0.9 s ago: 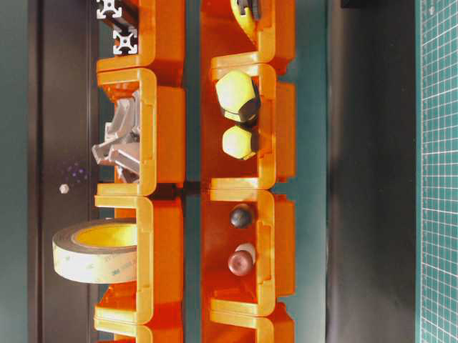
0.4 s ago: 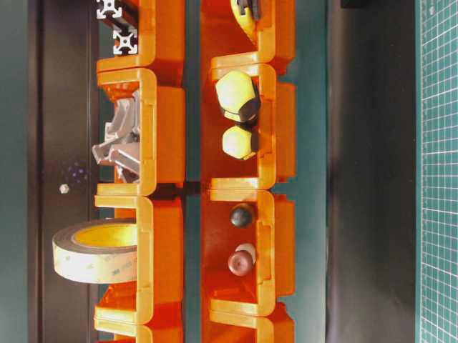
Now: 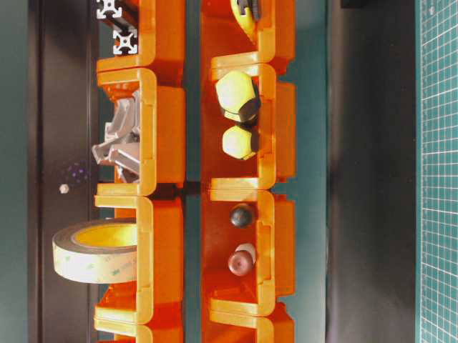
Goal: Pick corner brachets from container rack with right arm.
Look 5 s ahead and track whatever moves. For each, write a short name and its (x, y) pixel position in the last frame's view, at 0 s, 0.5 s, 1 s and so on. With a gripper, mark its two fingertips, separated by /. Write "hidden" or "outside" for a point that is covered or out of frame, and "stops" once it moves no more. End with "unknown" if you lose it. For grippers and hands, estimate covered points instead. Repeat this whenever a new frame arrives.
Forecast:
silver metal corner bracket: (119, 134) (119, 134) (119, 134) (119, 134) (119, 134) (123, 135) (126, 136) (126, 136) (118, 141) (67, 141) (86, 123)
black robot gripper: outside outside (33, 95)/(37, 98) (65, 108)/(70, 110) (98, 122)/(103, 123) (115, 132)/(119, 132) (120, 132)/(123, 132) (123, 132)/(124, 132) (112, 138)/(114, 139) (62, 141)/(64, 142) (81, 120)/(82, 123)

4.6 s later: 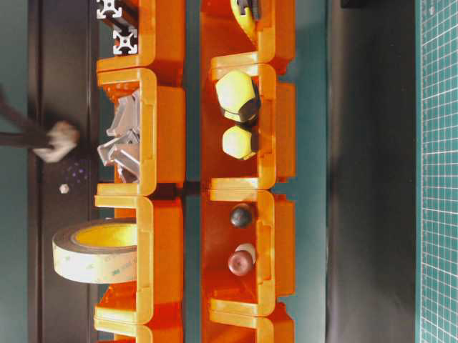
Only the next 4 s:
silver metal corner bracket: (56, 141) (93, 119) (130, 96) (167, 73) (376, 154) (421, 185) (427, 185) hidden hidden
black robot gripper: (52, 141)/(54, 143) (88, 115)/(88, 119) (124, 89)/(122, 94) (160, 63)/(155, 70) (374, 151)/(366, 158) (421, 182)/(412, 191) (435, 185)/(409, 191) (392, 159)/(354, 170) (305, 112)/(285, 137)

